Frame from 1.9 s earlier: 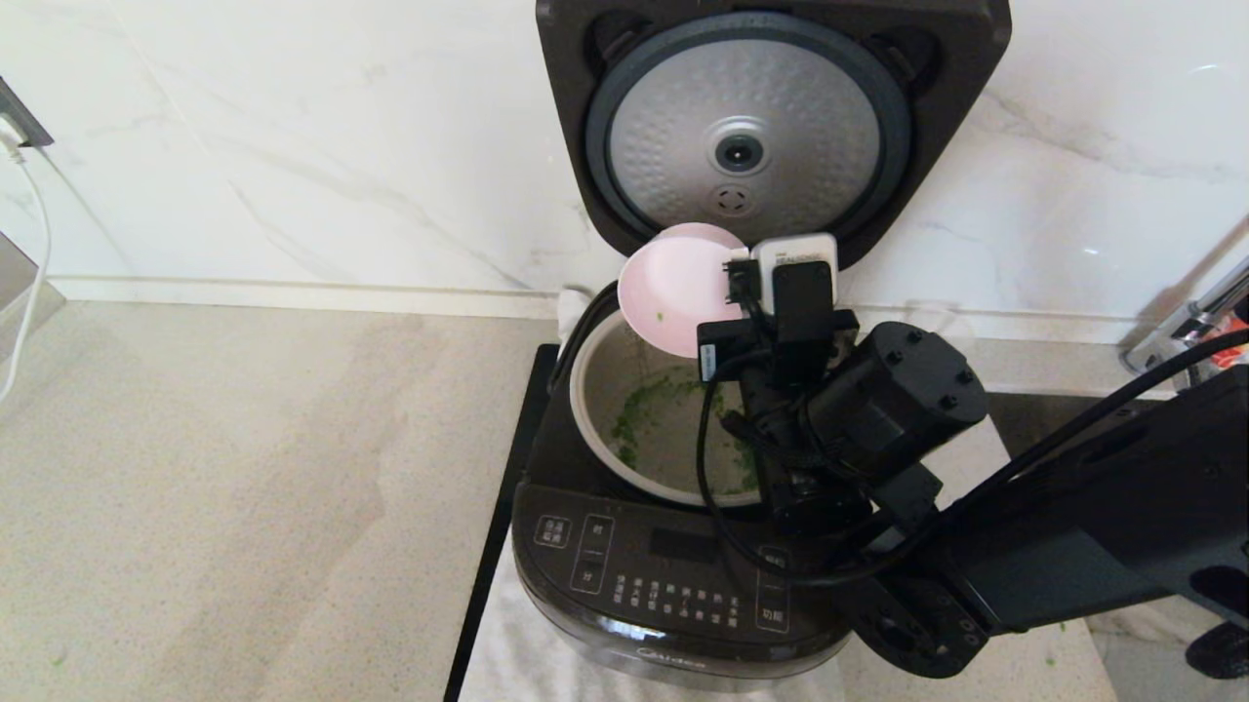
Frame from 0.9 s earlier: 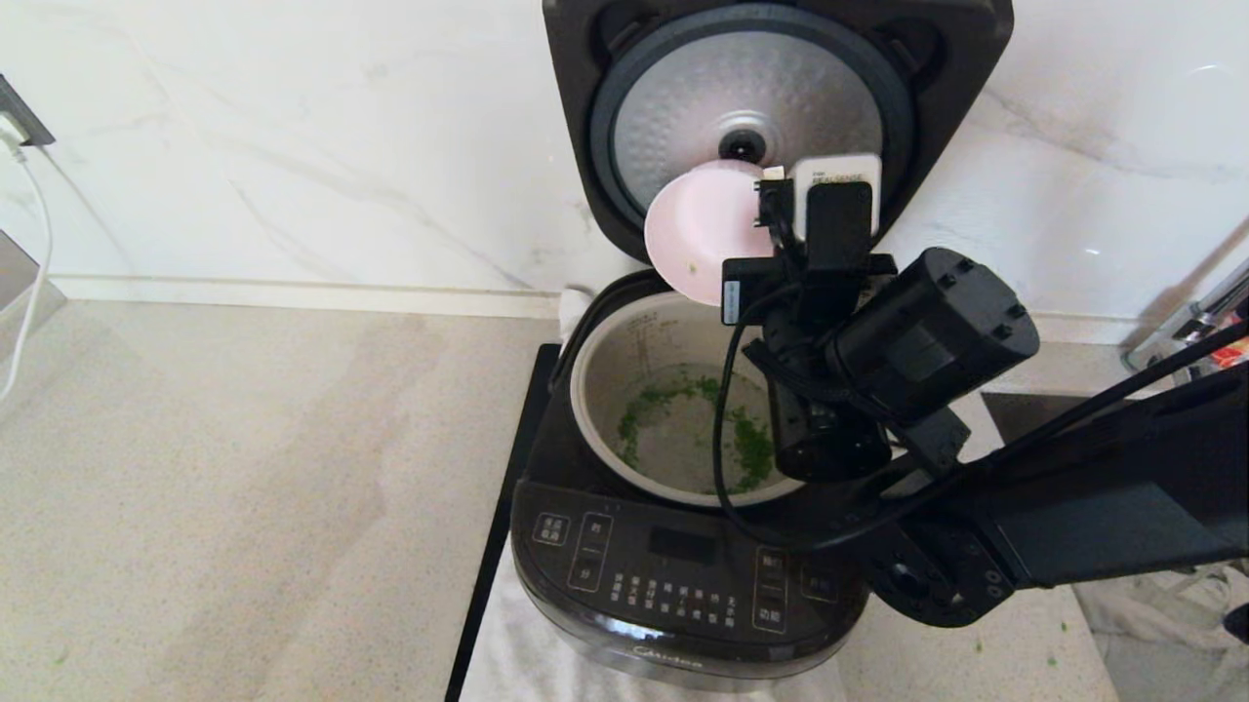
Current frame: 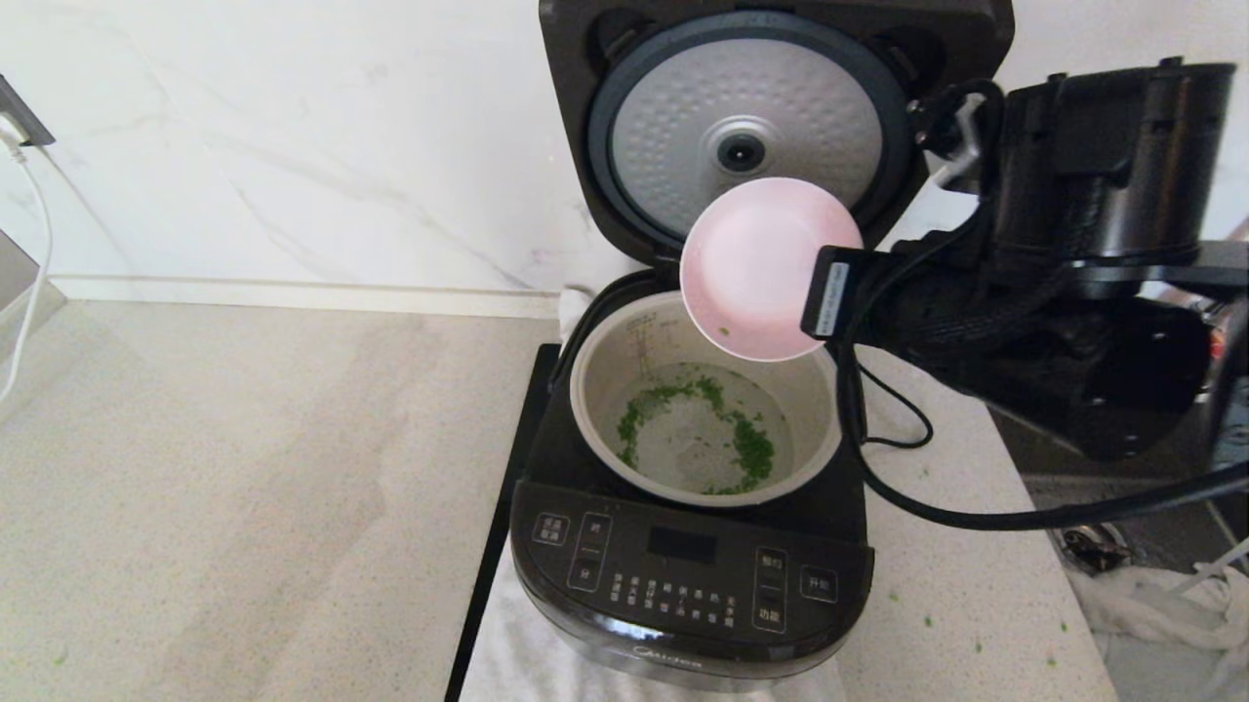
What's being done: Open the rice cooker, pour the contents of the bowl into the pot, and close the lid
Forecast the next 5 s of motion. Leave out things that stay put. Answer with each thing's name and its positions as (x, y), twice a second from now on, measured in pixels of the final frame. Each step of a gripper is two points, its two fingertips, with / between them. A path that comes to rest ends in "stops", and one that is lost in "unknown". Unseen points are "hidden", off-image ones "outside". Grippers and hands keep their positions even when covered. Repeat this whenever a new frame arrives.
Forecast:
pink bowl: (773, 269) (975, 375) (1081, 494) (1055, 565) (1013, 578) (989, 559) stops
black robot gripper: (814, 302)/(824, 314) (1001, 395)/(1010, 407) (1105, 509)/(1113, 519) (1081, 581)/(1091, 590) (1037, 595)/(1046, 603) (1009, 577)/(1020, 586) (987, 539)/(1049, 575) outside outside outside outside

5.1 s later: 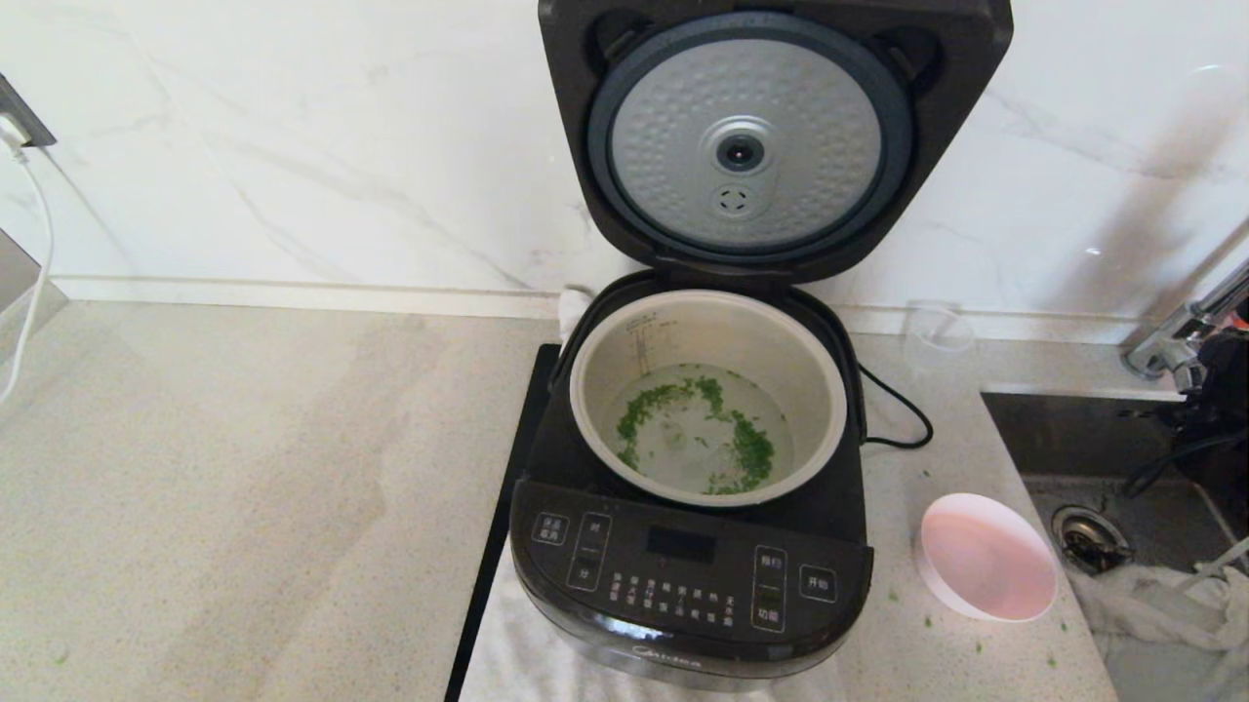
black robot gripper: outside outside outside outside (1132, 363)/(1147, 382) (1134, 363)/(1146, 379) (1138, 360)/(1147, 374) (1145, 320)/(1151, 332) (1134, 195)/(1140, 209) (1062, 91)/(1074, 105) (1017, 21)/(1027, 43)

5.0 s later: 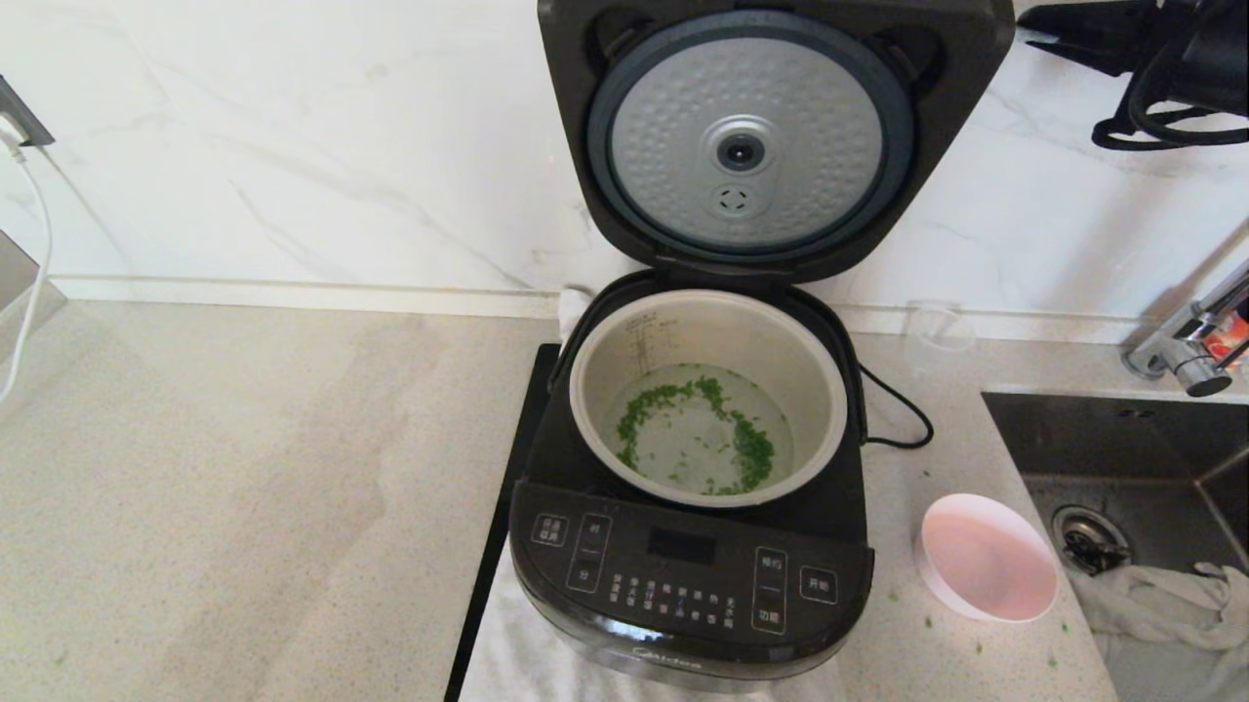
rice cooker lid: (759, 117) (760, 120) (761, 122) (760, 132) (738, 242) (718, 346) (711, 365) (704, 384) (699, 400) stops
black robot gripper: (1017, 21)/(1027, 43) (983, 36)/(991, 56) (949, 51)/(955, 68) (915, 72)/(919, 88) (879, 189)/(881, 206) (844, 302)/(844, 319) (830, 351)/(831, 368) (816, 400)/(818, 416) (814, 430)/(817, 446) (889, 338)/(898, 353) (939, 398)/(946, 409)

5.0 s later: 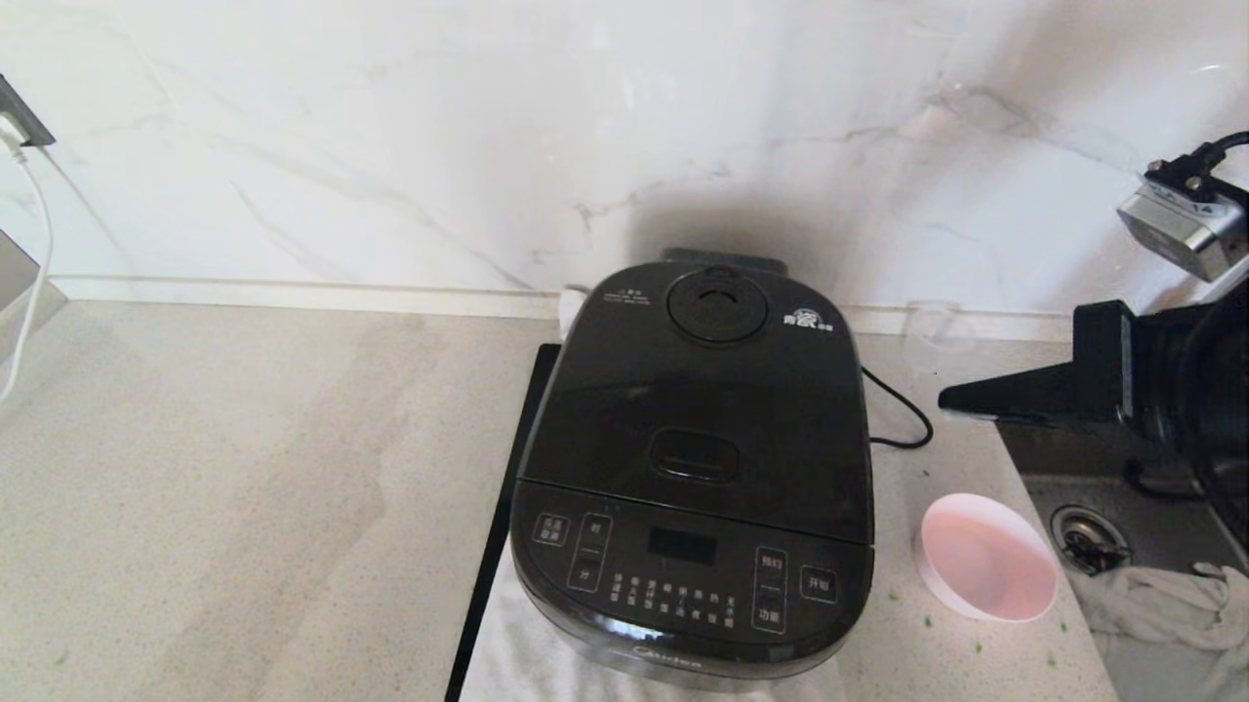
black robot gripper: (939, 398)/(946, 409) (926, 568)/(932, 581) (855, 590)/(861, 606) (821, 596)/(827, 614) (814, 599)/(820, 617) (810, 602)/(816, 619) (810, 591)/(815, 609) (807, 579)/(813, 597) (809, 568)/(814, 586) (804, 557)/(810, 575) (802, 555)/(808, 572)

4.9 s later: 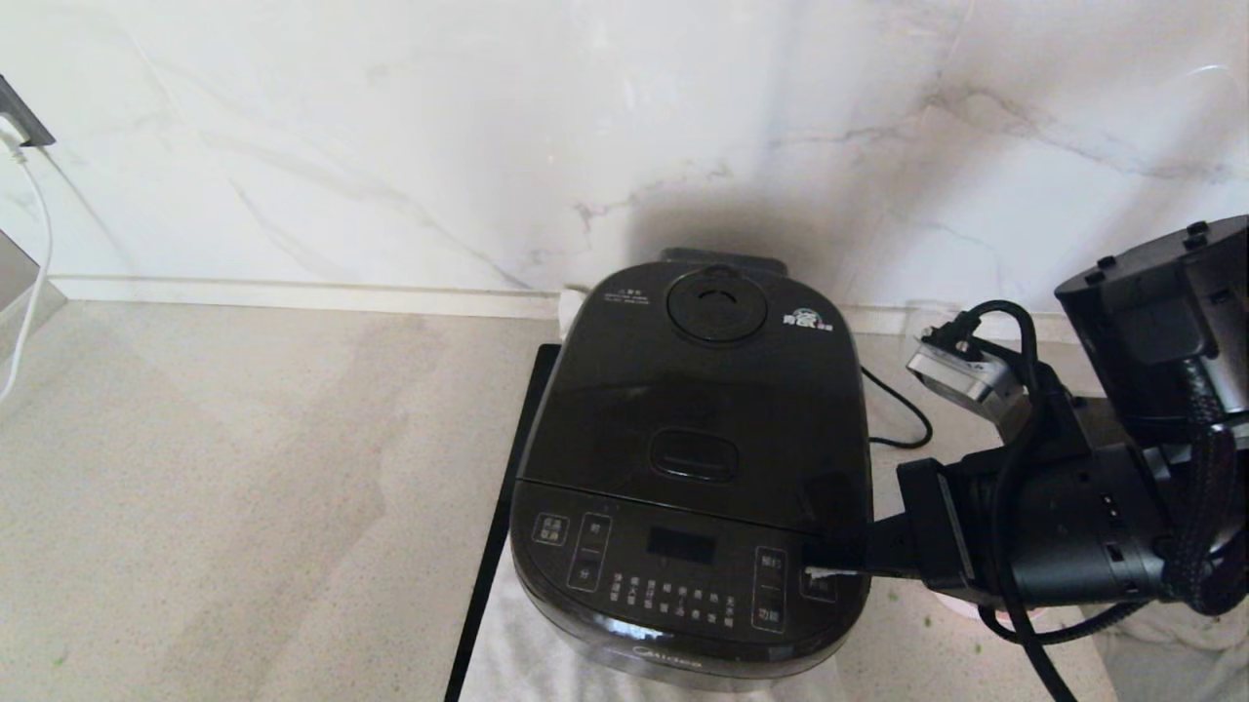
black robot gripper: (802, 554)/(808, 571) (800, 562)/(806, 580) (800, 567)/(806, 585) (800, 571)/(806, 589) (800, 573)/(806, 590) (798, 569)/(804, 587) (798, 567)/(804, 584) (826, 522)/(832, 537) (909, 420)/(915, 431) outside outside

